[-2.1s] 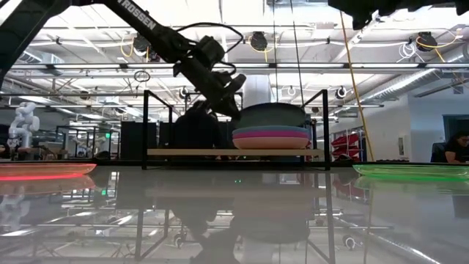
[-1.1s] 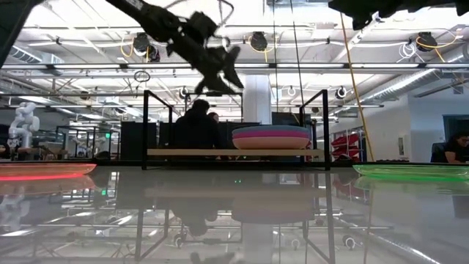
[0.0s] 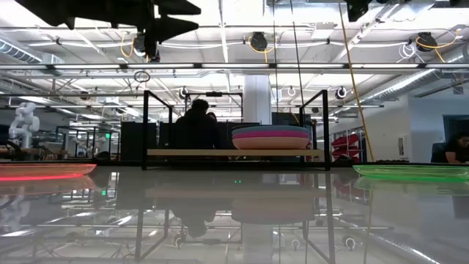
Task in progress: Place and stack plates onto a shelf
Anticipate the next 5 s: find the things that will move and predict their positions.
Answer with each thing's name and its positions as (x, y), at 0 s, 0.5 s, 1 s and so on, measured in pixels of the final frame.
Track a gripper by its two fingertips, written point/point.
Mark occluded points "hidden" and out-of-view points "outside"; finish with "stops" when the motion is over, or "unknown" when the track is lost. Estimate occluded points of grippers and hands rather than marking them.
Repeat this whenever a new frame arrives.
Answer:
translucent green plate: (418, 172) (418, 172) (418, 172) (418, 172) (413, 169) (390, 159) (367, 148) (342, 134) (311, 108) (267, 156) (267, 170)
robot's left gripper: (198, 26)/(200, 12) (197, 32)/(200, 19) (197, 31)/(199, 18) (196, 35)/(199, 22) (196, 35)/(199, 22) (196, 35)/(199, 21) (196, 35)/(199, 21) (197, 26)/(199, 11) (198, 13)/outside outside outside
robot's right gripper: outside (367, 88)/(363, 91) (384, 145)/(381, 146) (374, 151)/(373, 152) (377, 158)/(376, 160) (378, 159)/(377, 159) (359, 134)/(359, 134) (339, 107)/(339, 107) (306, 75)/(306, 75) (255, 68)/(255, 68) (274, 91)/(272, 94)

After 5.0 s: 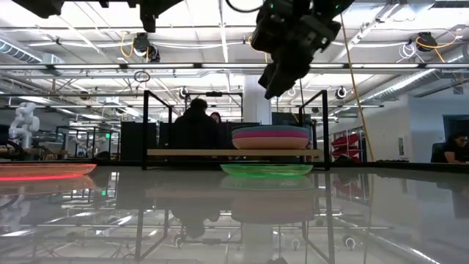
translucent green plate: (267, 170) (267, 170) (265, 167) (254, 152) (244, 136) (229, 138) (213, 140) (200, 142) (198, 145) stops
robot's left gripper: outside outside (194, 2)/outside (194, 5)/outside (193, 8)/outside (191, 1)/outside outside outside (191, 4)/outside outside (148, 75)/(151, 70)
robot's right gripper: (274, 91)/(272, 94) (301, 145)/(286, 138) (312, 169)/(301, 160) (303, 164)/(303, 163) (269, 123)/(269, 123) (222, 75)/(222, 75) (206, 119)/(206, 119) (200, 124)/(200, 124) (199, 122)/(201, 118) (247, 31)/(247, 34) (313, 21)/(311, 25)

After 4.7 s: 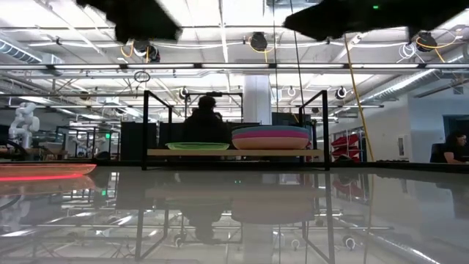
translucent orange plate: (35, 172) (35, 172) (35, 172) (35, 172) (44, 166) (91, 133) (180, 96) (195, 115) (199, 133) (200, 137) (198, 145)
robot's left gripper: (178, 39)/(182, 30) (125, 90)/(124, 86) (57, 129)/(50, 134) (43, 145)/(37, 155) (30, 170)/(23, 181) (90, 122)/(90, 122) (178, 85)/(178, 85) (197, 119)/(197, 119) (195, 118)/(196, 121) (193, 115)/(196, 119) (192, 87)/(197, 90)
robot's right gripper: (286, 22)/(284, 26) (316, 25)/(314, 29) (314, 33)/(312, 38) (310, 36)/(308, 41) (310, 38)/(308, 42) (310, 37)/(308, 42) (309, 34)/(308, 38) (310, 37)/(308, 40) (309, 38)/(308, 42) stops

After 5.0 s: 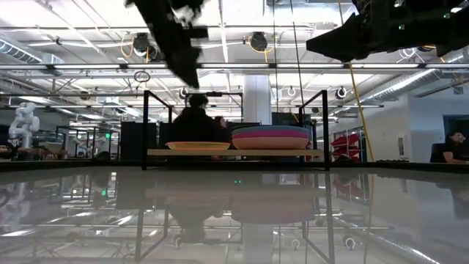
robot's left gripper: (192, 87)/(197, 90) (179, 22)/(184, 9) (173, 38)/(177, 24) (173, 43)/(177, 29) (173, 49)/(177, 35) (173, 52)/(177, 38) (173, 53)/(177, 39) (173, 52)/(177, 37) (172, 55)/(177, 41) stops
robot's right gripper: (309, 42)/(308, 45) (310, 54)/(309, 57) (301, 31)/(302, 35) (359, 64)/(350, 73) (466, 134)/(446, 145) outside outside (314, 77)/(314, 77) (423, 107)/(410, 119) (460, 155)/(431, 170) outside/(466, 202)

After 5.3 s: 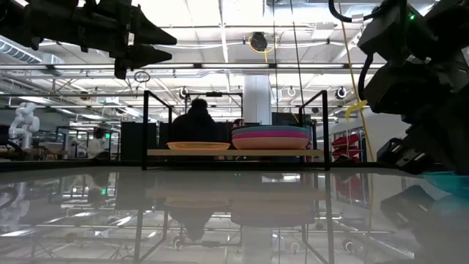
translucent teal plate: (461, 184) (371, 134) (282, 85) (222, 71) (206, 111) (198, 137) (198, 144) stops
robot's left gripper: (172, 56)/(177, 41) (172, 55)/(177, 41) (172, 55)/(177, 40) (172, 51)/(177, 36) (172, 50)/(177, 36) (172, 51)/(177, 37) (172, 57)/(176, 44) (188, 50)/(191, 38) (92, 120)/(81, 105) outside outside
robot's right gripper: outside (417, 131)/(417, 131) (271, 65)/(271, 65) (240, 61)/(240, 61) (223, 107)/(223, 107) (222, 114)/(223, 115) (225, 72)/(228, 76) (273, 5)/(273, 9) outside/(314, 4) stops

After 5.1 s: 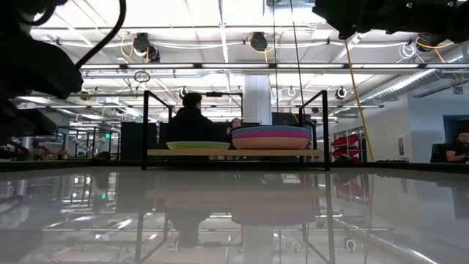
translucent pink plate: hidden hidden (26, 111) (148, 118) (210, 119) (198, 126) (188, 139) (188, 139) (188, 139) (190, 143) (190, 143)
black-framed wooden shelf: (236, 138) (236, 138) (236, 138) (235, 138) (234, 138) (228, 138) stops
robot's left gripper: outside outside (50, 94)/(49, 94) (181, 90)/(181, 90) (188, 115)/(189, 115) (181, 121)/(182, 121) (181, 118)/(185, 116) (198, 94)/(199, 91) (179, 131)/(178, 130) (183, 134)/(184, 134) (196, 64)/(198, 62)
robot's right gripper: (318, 2)/(314, 8) (316, 6)/(313, 12) (316, 2)/(314, 8) (316, 1)/(314, 7) (316, 4)/(313, 9) (316, 6)/(313, 11) (315, 8)/(313, 13) (315, 13)/(312, 17) (315, 8)/(313, 13) (315, 13)/(312, 18) (331, 19)/(331, 23)

